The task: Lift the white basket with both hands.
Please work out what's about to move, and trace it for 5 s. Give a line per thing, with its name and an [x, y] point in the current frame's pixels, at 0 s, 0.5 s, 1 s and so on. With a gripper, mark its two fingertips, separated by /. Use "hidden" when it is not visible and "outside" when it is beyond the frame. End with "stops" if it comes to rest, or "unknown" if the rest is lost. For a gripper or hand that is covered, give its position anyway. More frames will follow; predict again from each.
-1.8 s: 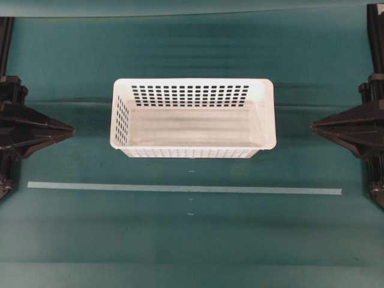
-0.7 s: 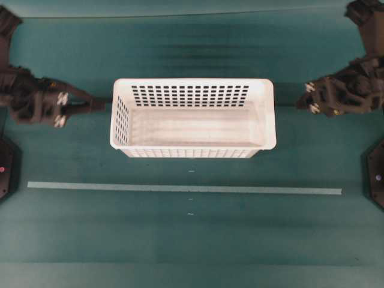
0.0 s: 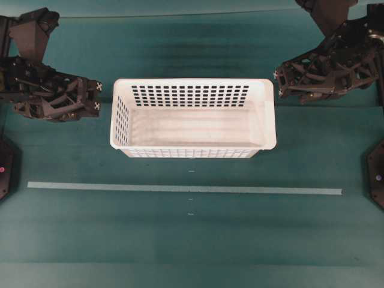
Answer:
white perforated basket: [193, 117] [193, 117] [193, 117] [193, 117] [193, 117] [193, 117] [193, 117] [192, 115] [191, 115] [192, 126] [192, 152]
robot's left gripper: [103, 108]/[103, 108] [103, 107]/[121, 105] [101, 111]/[135, 109] [115, 118]/[150, 117] [121, 123]/[155, 122] [122, 123]/[153, 123] [135, 123]/[139, 123] [135, 123]/[139, 123] [132, 120]/[136, 120] [133, 133]/[137, 133] [134, 157]/[138, 158]
robot's right gripper: [298, 96]/[299, 96] [281, 94]/[298, 92] [258, 98]/[297, 99] [243, 116]/[280, 117] [239, 120]/[275, 121] [237, 119]/[271, 121] [250, 122]/[256, 122] [250, 121]/[256, 122] [249, 119]/[255, 120] [250, 132]/[256, 132] [252, 163]/[259, 163]

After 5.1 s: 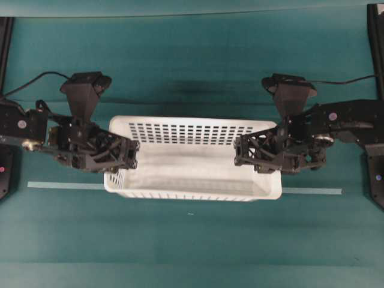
white perforated basket: [193, 158] [194, 173] stops
robot's left gripper: [134, 163]/[138, 163] [135, 181]/[139, 182] [134, 183]/[138, 183] [134, 184]/[137, 184] [134, 183]/[138, 184] [125, 173]/[157, 179] [116, 175]/[149, 182] [110, 171]/[141, 177] [94, 155]/[114, 166] [82, 136]/[84, 164] [62, 122]/[53, 165]
robot's right gripper: [252, 168]/[259, 168] [253, 180]/[259, 180] [251, 184]/[258, 184] [250, 183]/[256, 183] [245, 182]/[259, 182] [229, 179]/[264, 178] [237, 179]/[272, 178] [250, 173]/[285, 171] [263, 156]/[290, 149] [298, 148]/[302, 120] [334, 149]/[327, 102]

